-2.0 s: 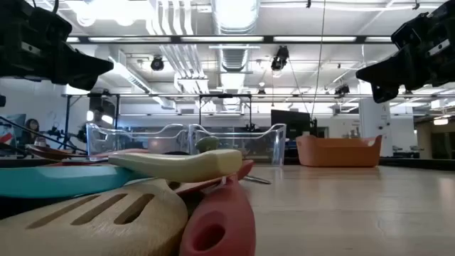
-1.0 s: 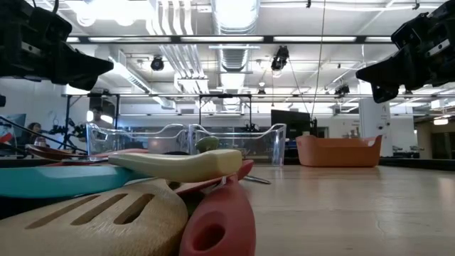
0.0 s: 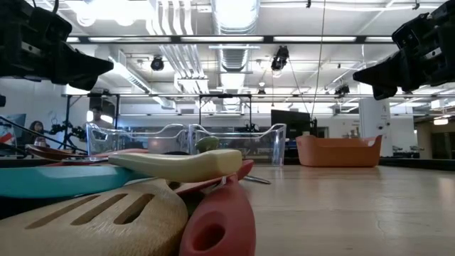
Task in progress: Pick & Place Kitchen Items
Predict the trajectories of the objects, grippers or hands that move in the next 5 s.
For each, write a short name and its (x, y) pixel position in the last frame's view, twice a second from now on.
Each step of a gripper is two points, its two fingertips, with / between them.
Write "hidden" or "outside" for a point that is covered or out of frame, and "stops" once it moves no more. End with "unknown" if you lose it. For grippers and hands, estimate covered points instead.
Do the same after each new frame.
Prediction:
robot's left gripper: (112, 80)/(112, 79) (112, 80)/(112, 79) (112, 80)/(112, 79) (112, 80)/(112, 79) (113, 69)/(113, 68) (111, 58)/(110, 57) (106, 46)/(105, 45) (107, 45)/(106, 44) (107, 51)/(106, 50) stops
robot's right gripper: (354, 78)/(354, 78) outside outside outside outside outside (274, 14)/(275, 20) (241, 32)/(257, 66) (203, 74)/(228, 108) (198, 101)/(226, 130) (197, 148)/(227, 166)

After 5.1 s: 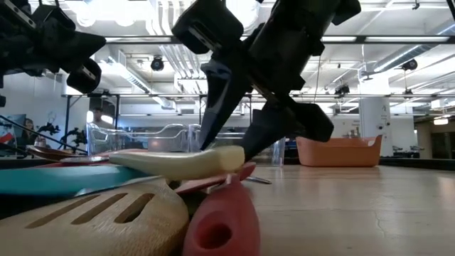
green-handled knife: hidden (200, 154) hidden hidden (219, 151) (225, 145) (251, 101) (297, 73) (324, 65) (326, 85) (337, 95)
red silicone spatula: (88, 160) (85, 160) (84, 160) (74, 161) (59, 162) (51, 162) stops
robot's right gripper: (201, 151)/(229, 167) (197, 146)/(222, 161) (206, 152)/(231, 166) (211, 164)/(230, 174) (221, 167)/(224, 169) (233, 151)/(236, 152) (265, 102)/(267, 102) (322, 57)/(323, 57) (346, 61)/(347, 61) (349, 77)/(349, 77) (361, 86)/(361, 86)

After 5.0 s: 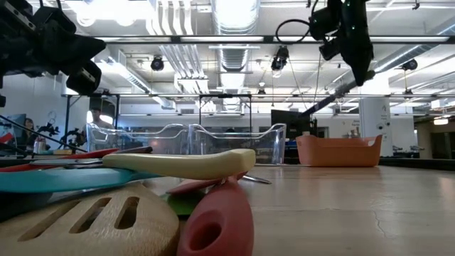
green-handled knife: (337, 95) (358, 118) (347, 128) (341, 133) (345, 138) (344, 141) stops
robot's right gripper: (361, 86)/(361, 86) (380, 106)/(380, 106) (367, 118)/(367, 118) (360, 124)/(360, 124) (361, 133)/(361, 133) (359, 137)/(360, 138) (357, 134)/(359, 134) (351, 109)/(354, 110) (341, 81)/(342, 83) (334, 63)/(335, 66) (311, 30)/(311, 35)

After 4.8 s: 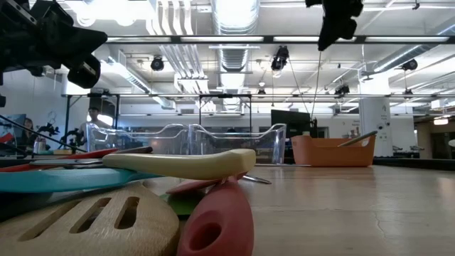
robot's left gripper: (109, 50)/(108, 50) (109, 50)/(108, 49) (109, 56)/(108, 55) (95, 46)/(95, 45) (90, 60)/(88, 57) (90, 75)/(90, 61) (76, 83)/(79, 69) (70, 87)/(74, 71) (55, 109)/(61, 95) (46, 140)/(54, 120) (39, 156)/(50, 134)
robot's right gripper: (320, 45)/(320, 49) outside outside (291, 18)/(289, 23) (276, 33)/(275, 37) (278, 34)/(277, 39) (282, 41)/(280, 46) (283, 42)/(281, 47) (285, 46)/(283, 51) stops

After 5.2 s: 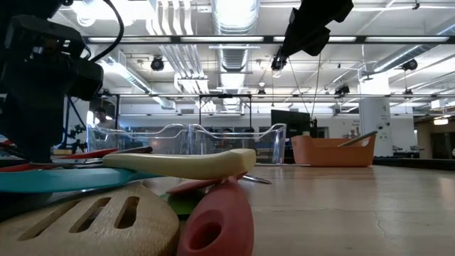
red silicone spatula: (51, 162) (51, 162) (51, 162) (53, 160) (55, 157) (57, 128) (77, 93) (122, 86) (168, 78) (205, 79) (222, 94)
robot's left gripper: (42, 161)/(55, 141) (55, 175)/(71, 156) (58, 184)/(74, 166) (61, 182)/(67, 174) (69, 175)/(70, 173) (78, 139)/(79, 137) (129, 88)/(129, 86) (170, 54)/(170, 52) (199, 51)/(199, 50) (224, 72)/(224, 72) (233, 90)/(233, 90)
robot's right gripper: (286, 47)/(283, 54) (286, 48)/(284, 54) (288, 52)/(285, 59) (289, 54)/(287, 60) (289, 54)/(286, 60) (289, 54)/(286, 60) (289, 54)/(287, 60) (289, 54)/(286, 60) (290, 66)/(289, 70) (314, 92)/(313, 93) (329, 84)/(330, 85)

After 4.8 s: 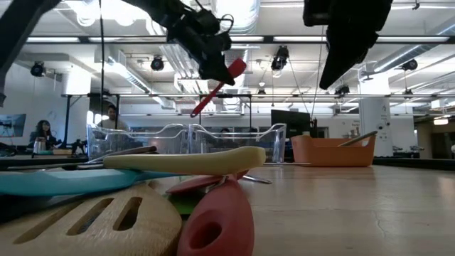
red silicone spatula: (219, 87) (227, 104) (227, 119) (227, 132) (230, 140) (233, 146) (235, 152) (235, 156) stops
robot's left gripper: (231, 84)/(231, 83) (239, 102)/(239, 102) (239, 118)/(239, 118) (238, 128)/(238, 128) (244, 134)/(244, 134) (245, 154)/(245, 154) (246, 155)/(247, 155) (242, 131)/(244, 131) (224, 73)/(225, 71) (181, 16)/(181, 13) (149, 14)/(148, 11)
robot's right gripper: (322, 88)/(322, 89) (330, 76)/(330, 78) (334, 81)/(334, 82) (331, 80)/(332, 81) (328, 79)/(329, 80) (330, 84)/(330, 85) (333, 91)/(334, 92) (331, 90)/(332, 90) (327, 85)/(328, 86) (318, 75)/(318, 77) (308, 58)/(309, 60)

